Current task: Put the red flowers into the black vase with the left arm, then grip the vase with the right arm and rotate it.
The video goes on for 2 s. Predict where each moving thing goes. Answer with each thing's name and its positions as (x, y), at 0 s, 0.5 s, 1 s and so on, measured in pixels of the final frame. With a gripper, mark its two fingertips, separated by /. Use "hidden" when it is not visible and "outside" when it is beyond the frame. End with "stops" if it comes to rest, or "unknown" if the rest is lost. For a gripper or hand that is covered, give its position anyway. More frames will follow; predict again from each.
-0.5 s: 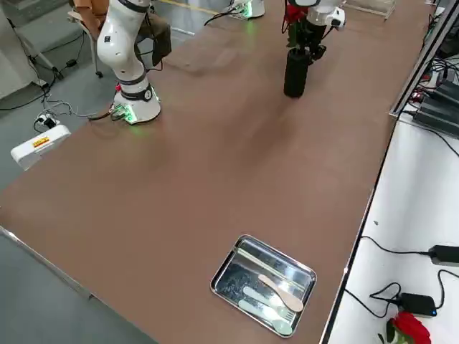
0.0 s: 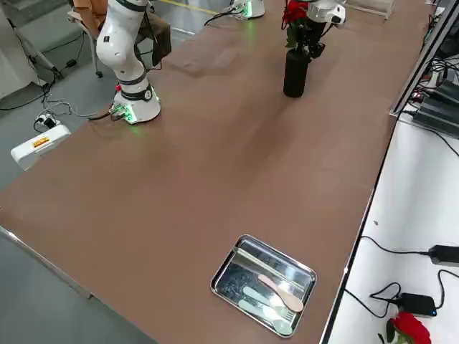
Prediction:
black robot gripper: (311, 60)/(296, 54) (312, 62)/(297, 55) (313, 64)/(298, 57) (311, 67)/(298, 60) (303, 76)/(292, 68)

